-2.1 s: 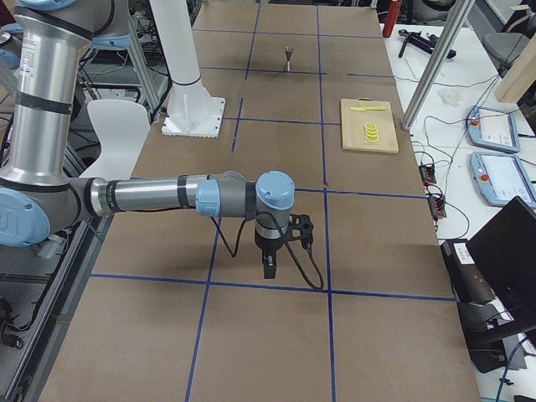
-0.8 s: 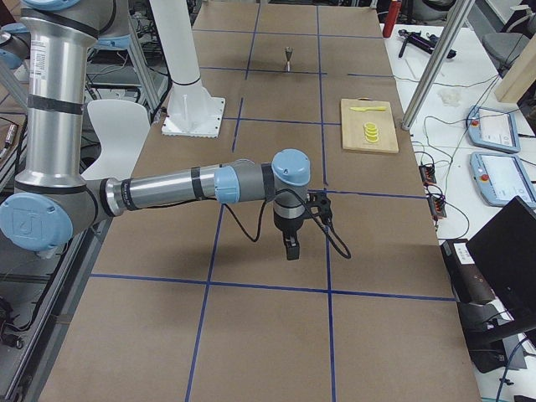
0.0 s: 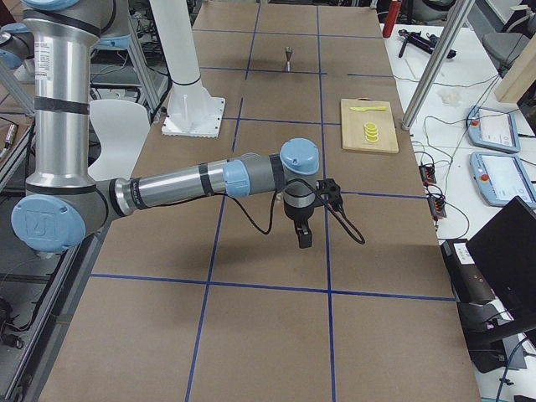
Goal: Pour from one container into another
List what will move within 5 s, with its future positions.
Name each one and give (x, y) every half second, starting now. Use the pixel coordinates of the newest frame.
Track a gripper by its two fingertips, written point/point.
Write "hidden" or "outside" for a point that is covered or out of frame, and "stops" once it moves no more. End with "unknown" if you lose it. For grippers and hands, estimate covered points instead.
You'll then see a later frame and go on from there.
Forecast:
robot's left gripper: outside outside outside/(307, 6) (308, 14)/(300, 19) (303, 27)/(296, 33) (296, 38)/(290, 44) (293, 42)/(288, 47) (293, 45)/(288, 51) (292, 50)/(288, 57) (291, 55)/(286, 62) (291, 59)/(287, 66)

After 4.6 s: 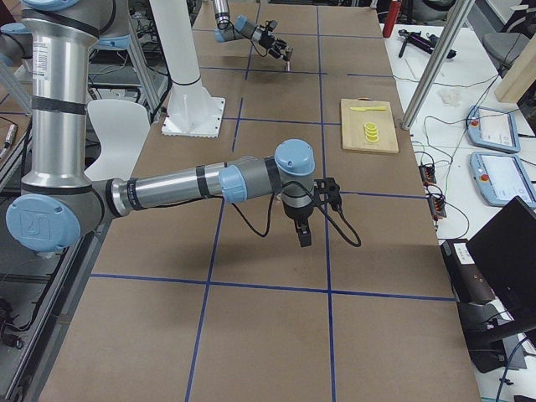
steel jigger: (288, 59) (288, 59) (288, 59) (288, 59) (288, 58) (287, 55) (289, 54) (294, 56) (298, 59) (300, 73) (301, 85)
robot's left gripper: (291, 56)/(287, 63) (291, 60)/(287, 66) (291, 62)/(289, 66) (291, 62)/(289, 66) (290, 63)/(289, 65) (290, 59)/(289, 61) (285, 60)/(282, 61) (289, 58)/(285, 59) (301, 67)/(297, 68) (306, 82)/(302, 83) (302, 96)/(298, 97)
robot's right gripper: (297, 217)/(304, 243) (297, 217)/(304, 243) (297, 217)/(304, 243) (297, 217)/(304, 243) (297, 217)/(304, 243) (297, 217)/(305, 243) (298, 216)/(305, 242) (300, 214)/(308, 240) (301, 213)/(309, 239) (304, 209)/(309, 236) (307, 203)/(311, 229)

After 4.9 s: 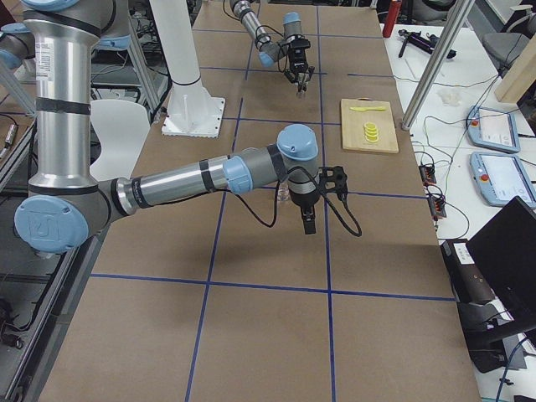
robot's right gripper: (307, 204)/(311, 231) (309, 181)/(309, 206) (312, 166)/(309, 188) (302, 168)/(298, 189) (293, 169)/(290, 188) (287, 172)/(285, 190) (287, 176)/(285, 193) (288, 182)/(286, 198) (287, 187)/(285, 202) stops

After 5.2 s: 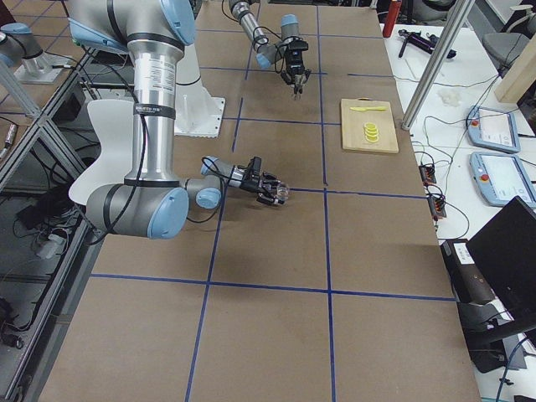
small clear glass cup: (282, 193) (282, 191) (284, 186) (286, 180) (289, 174) (295, 163) (303, 150) (304, 134) (304, 110) (303, 100) (302, 93)
robot's right gripper: (285, 188)/(284, 202) (286, 186)/(285, 198) (287, 187)/(287, 196) (288, 183)/(288, 191) (293, 170)/(293, 179) (302, 164)/(304, 172) (306, 147)/(309, 155) (306, 138)/(309, 146) (306, 110)/(309, 117) (304, 89)/(307, 93) (303, 87)/(306, 90)

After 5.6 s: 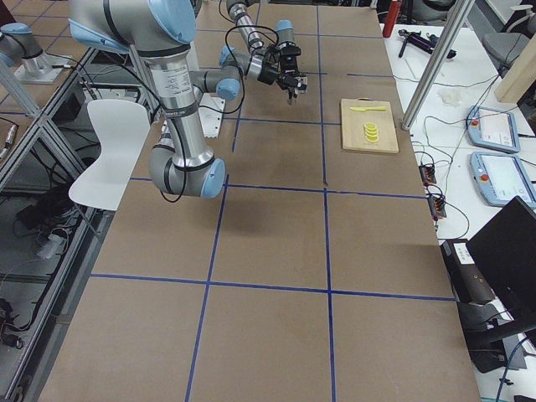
robot's right gripper: (302, 88)/(306, 88) (302, 84)/(305, 83) (301, 84)/(304, 82) (300, 84)/(303, 81) (300, 83)/(303, 78) stops

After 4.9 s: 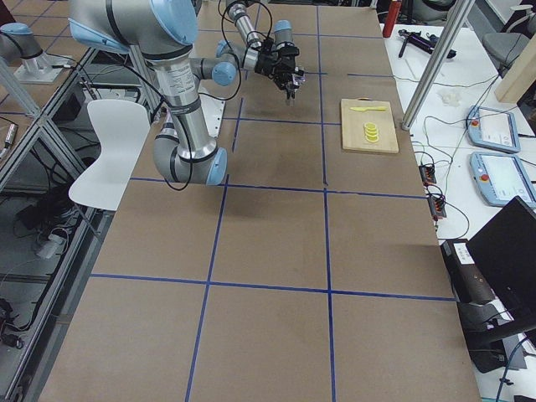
steel jigger: (290, 93) (290, 92) (290, 92) (290, 91) (293, 87) (298, 70) (297, 56) (293, 45) (290, 36) (288, 39) (286, 42)
small clear glass cup: (297, 77) (299, 74) (301, 73) (305, 78) (307, 87) (308, 91) stops
robot's left gripper: (292, 102)/(288, 102) (292, 102)/(288, 102) (292, 101)/(288, 102) (293, 101)/(288, 101) (296, 94)/(291, 95) (301, 79)/(297, 79) (301, 63)/(297, 64) (294, 51)/(290, 52) (293, 42)/(290, 42) (292, 39)/(289, 39) (290, 47)/(287, 47)
robot's right gripper: (300, 81)/(303, 75) (301, 77)/(304, 71) (303, 74)/(306, 70) (307, 82)/(310, 79) (309, 93)/(312, 92) stops

